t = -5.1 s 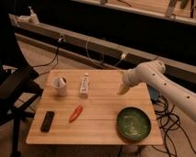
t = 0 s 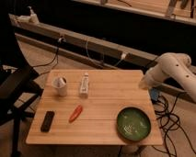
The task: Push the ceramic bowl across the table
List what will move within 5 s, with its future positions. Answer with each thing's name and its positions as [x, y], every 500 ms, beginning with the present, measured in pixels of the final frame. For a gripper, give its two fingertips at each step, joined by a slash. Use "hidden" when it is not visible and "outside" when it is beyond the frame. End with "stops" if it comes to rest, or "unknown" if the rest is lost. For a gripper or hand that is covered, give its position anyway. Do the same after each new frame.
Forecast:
robot's right gripper: [140, 88]/[140, 87] [153, 99]/[152, 95] [151, 104]/[150, 95] [153, 106]/[152, 99] [152, 113]/[151, 105] [152, 112]/[151, 104] [149, 115]/[148, 107] [150, 118]/[149, 110] [152, 121]/[150, 113] [152, 123]/[150, 115] [151, 120]/[150, 115]

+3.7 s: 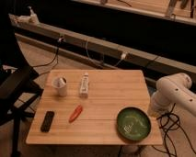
green ceramic bowl: [134, 124] [134, 124] [134, 124] [134, 124] [133, 124] [130, 124] [128, 124] [125, 124] [123, 124] [120, 124] [118, 124]
robot's right gripper: [151, 120]/[150, 112] [153, 122]/[151, 114] [151, 124]/[150, 116] [152, 118]/[152, 116] [155, 119]/[155, 118] [159, 123]/[159, 122] [159, 130]/[159, 123] [163, 130]/[162, 123] [160, 129]/[160, 125] [154, 126]/[154, 125] [146, 125]/[145, 124]

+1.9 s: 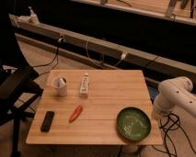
green ceramic bowl: [134, 124] [131, 124] [128, 124] [126, 124] [123, 124] [121, 124] [118, 124] [115, 125] [113, 125] [111, 125] [111, 125]
robot's right gripper: [154, 119]/[154, 118] [158, 122]/[158, 121] [159, 129]/[159, 122] [164, 130]/[163, 123] [160, 130]/[159, 124] [156, 126]/[156, 125] [147, 125]/[147, 124] [134, 124]/[133, 122] [135, 130]/[132, 123] [132, 133]/[130, 126] [134, 134]/[131, 126]

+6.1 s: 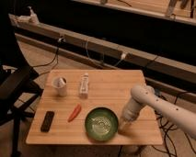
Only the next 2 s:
green ceramic bowl: [101, 124] [86, 125] [83, 125] [80, 125] [77, 125]
robot's right gripper: [119, 129]/[119, 128] [105, 132]/[103, 127] [104, 131]/[101, 124] [98, 132]/[96, 126] [99, 131]/[97, 125]

